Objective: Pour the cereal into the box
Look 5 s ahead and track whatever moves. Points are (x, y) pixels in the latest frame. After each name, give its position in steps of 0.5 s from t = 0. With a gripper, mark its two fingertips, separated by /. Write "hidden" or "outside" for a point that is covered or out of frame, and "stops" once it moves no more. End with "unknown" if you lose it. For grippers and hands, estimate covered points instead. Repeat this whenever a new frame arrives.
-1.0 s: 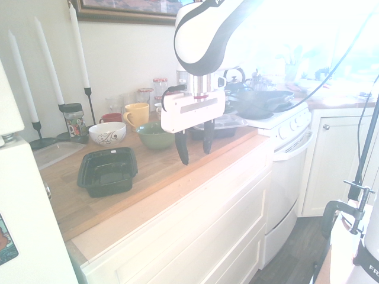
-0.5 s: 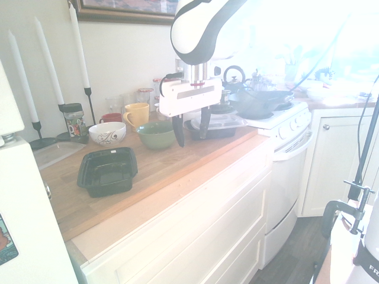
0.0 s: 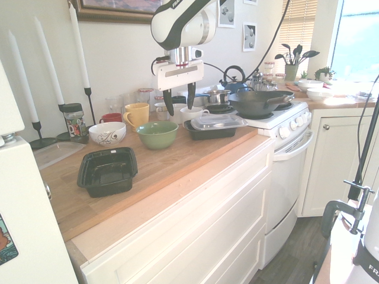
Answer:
green bowl: (158, 135) (158, 135) (158, 135) (158, 135) (156, 134) (153, 131) (147, 126) (135, 118) (122, 117) (112, 117) (111, 120)
ring-shaped cereal: hidden hidden hidden hidden hidden hidden hidden (138, 125) (125, 127) (115, 127) (111, 140)
robot gripper: (172, 115)/(190, 109) (162, 125)/(179, 119) (159, 130)/(174, 124) (160, 132)/(174, 125) (161, 131)/(173, 126) (163, 127)/(171, 123) (160, 121)/(165, 118) (148, 112)/(154, 109) (132, 106)/(139, 103) (120, 102)/(128, 98) (120, 102)/(127, 98)

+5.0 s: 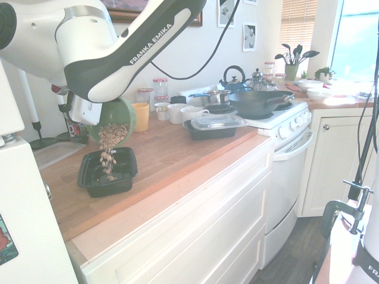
green bowl: (111, 120) (111, 122) (112, 123) (112, 124) (120, 121) (139, 121) (149, 124) (158, 137) (160, 138) stops
ring-shaped cereal: (111, 140) (110, 161) (110, 166) (110, 170) (110, 174) stops
robot gripper: (120, 102)/(127, 98) (121, 106)/(129, 101) (122, 107)/(129, 101) (124, 108)/(130, 102) (130, 108)/(138, 104) (153, 117)/(159, 114) (162, 122)/(169, 121) (171, 134)/(178, 133) (173, 135)/(180, 133) (170, 135)/(180, 134) (168, 136)/(180, 134)

